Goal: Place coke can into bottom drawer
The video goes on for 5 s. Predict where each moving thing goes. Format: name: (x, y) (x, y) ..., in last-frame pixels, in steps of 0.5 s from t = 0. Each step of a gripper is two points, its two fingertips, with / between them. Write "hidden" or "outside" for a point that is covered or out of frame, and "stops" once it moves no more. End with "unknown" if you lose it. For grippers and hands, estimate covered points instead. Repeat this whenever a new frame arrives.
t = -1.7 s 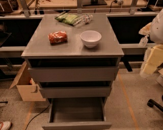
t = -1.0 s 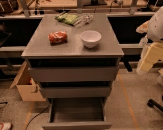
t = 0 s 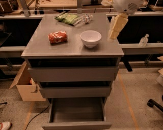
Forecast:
robot gripper with yellow fingers: (111, 41)/(102, 4) (106, 39)/(97, 3) (98, 39)/(89, 6) (86, 39)/(79, 10) (80, 39)/(74, 12) (73, 38)/(70, 15) (68, 40)/(65, 18) (64, 41)/(62, 21) (62, 43)/(60, 24) (60, 45)/(58, 27) (58, 45)/(57, 30)

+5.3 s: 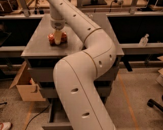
red coke can: (57, 38) (57, 37) (58, 36) (61, 35) (63, 35) (64, 37) (64, 41) (63, 43) (63, 48) (64, 55) (64, 62)
robot gripper with yellow fingers: (58, 44)/(57, 33) (57, 42)/(57, 34) (58, 40)/(58, 32) (61, 40)/(61, 31) (63, 40)/(62, 31) (64, 42)/(62, 31) (65, 47)/(62, 35) (64, 49)/(61, 36) (64, 54)/(61, 42) (64, 61)/(62, 49) (65, 69)/(62, 56)

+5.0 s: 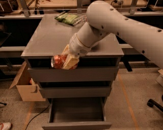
red coke can: (64, 62) (69, 71) (72, 76) (74, 79) (77, 83) (81, 88) (84, 94) (86, 96) (87, 99) (89, 101) (90, 103)
robot gripper with yellow fingers: (65, 69)/(62, 56) (69, 77)/(67, 65) (72, 82)/(71, 70) (74, 85)/(72, 74) (76, 88)/(76, 77) (80, 93)/(80, 82) (83, 98)/(84, 88) (84, 101)/(85, 91) (85, 103)/(86, 94) (87, 105)/(88, 96) (89, 107)/(90, 98)

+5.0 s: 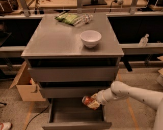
red coke can: (90, 103) (90, 104) (90, 107) (90, 108) (89, 109) (88, 110) (85, 111) (84, 111) (84, 111) stops
robot gripper with yellow fingers: (89, 107)/(90, 98) (89, 108)/(91, 100) (89, 110)/(91, 102) (88, 111)/(90, 104) (87, 111)/(90, 105) (86, 112)/(89, 107) (83, 113)/(86, 108) (82, 113)/(86, 108) (81, 113)/(85, 108) (81, 113)/(85, 108) (80, 114)/(85, 108)

